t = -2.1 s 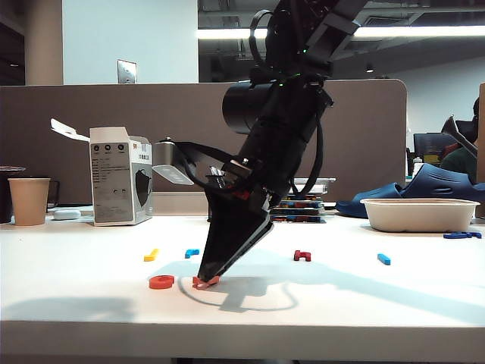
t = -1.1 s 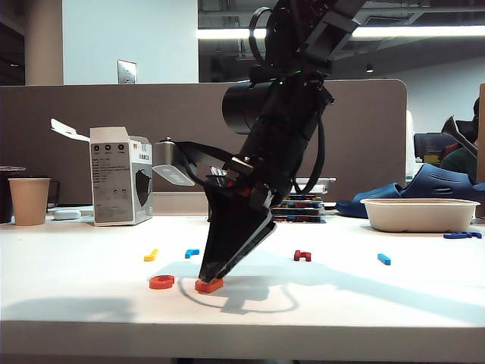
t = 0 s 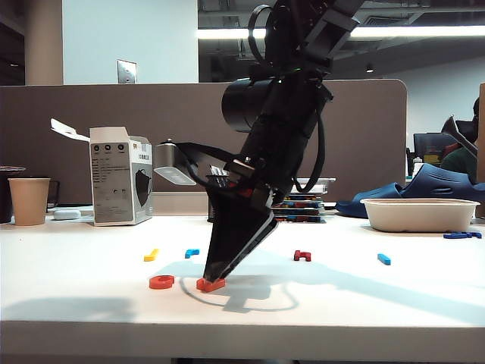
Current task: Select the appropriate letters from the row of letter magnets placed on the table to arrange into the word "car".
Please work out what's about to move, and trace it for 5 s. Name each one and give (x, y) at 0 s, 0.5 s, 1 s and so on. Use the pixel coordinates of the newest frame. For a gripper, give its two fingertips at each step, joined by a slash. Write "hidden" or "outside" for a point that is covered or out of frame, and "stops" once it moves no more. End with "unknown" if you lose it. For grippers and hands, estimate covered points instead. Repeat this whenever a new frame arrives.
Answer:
red letter a magnet: (211, 284) (220, 281) (231, 280) (233, 284) (233, 284) (233, 284) (233, 284) (233, 284) (233, 284) (232, 283) (228, 281)
robot's right gripper: (212, 285)/(220, 283) (217, 286)/(223, 282) (232, 283)/(238, 280) (216, 287)/(222, 285) (213, 278)/(219, 274) (232, 227)/(238, 226) (253, 236)/(258, 239) (254, 265)/(256, 267) (258, 277)/(259, 277) (255, 283)/(256, 284) (240, 283)/(240, 283)

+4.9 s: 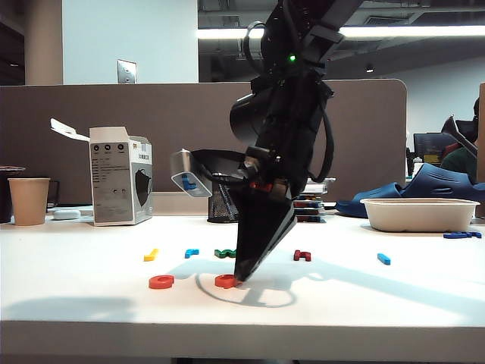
robot's right gripper: (238, 283)/(238, 283) (249, 284)/(249, 284) (241, 281)/(242, 281) (259, 285)/(260, 285) (242, 281)/(242, 281) (238, 285)/(239, 285) (252, 284)/(253, 285) (256, 263)/(256, 263) (219, 208)/(222, 208) (194, 192)/(200, 195) (179, 208)/(200, 212)

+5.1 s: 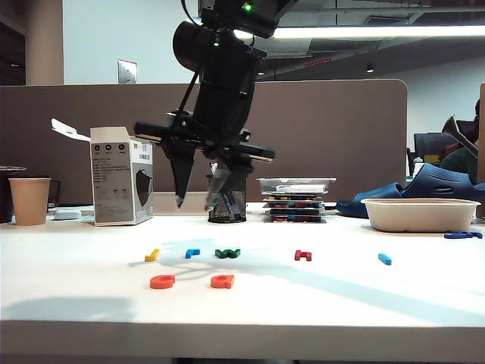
blue letter r magnet: (192, 253) (192, 253) (192, 253) (192, 253) (191, 253) (190, 253) (186, 254) (190, 251) (210, 212) (221, 189) (236, 137)
robot's right gripper: (181, 208)/(206, 210) (179, 221)/(207, 224) (174, 248)/(203, 249) (171, 249)/(199, 251) (169, 248)/(197, 251) (169, 254)/(194, 256) (182, 257)/(187, 257) (187, 253)/(189, 253) (214, 215)/(217, 215) (218, 192)/(221, 192) (232, 137)/(236, 137)

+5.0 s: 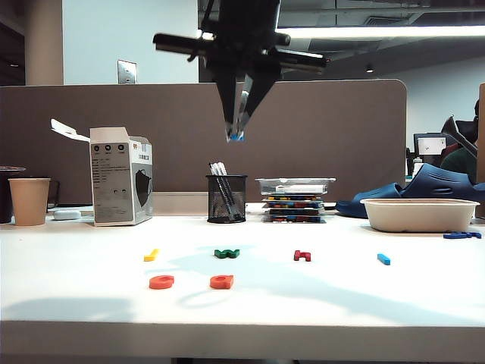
blue letter r magnet: (236, 137) (251, 133) (259, 187) (272, 229) (272, 258) (271, 275) (274, 284) stops
robot's right gripper: (232, 139)/(235, 140) (247, 130)/(250, 131) (255, 183)/(258, 184) (267, 229)/(270, 230) (262, 255)/(265, 256) (269, 279)/(273, 280) (271, 285)/(274, 286) (260, 285)/(279, 289) (255, 276)/(273, 280) (268, 216)/(285, 221) (340, 109)/(341, 110)

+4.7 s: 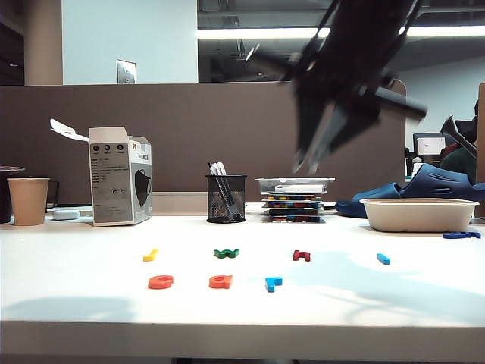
robot's right gripper: (296, 167)/(306, 171) (415, 39)/(416, 39) outside outside outside outside outside outside outside outside outside

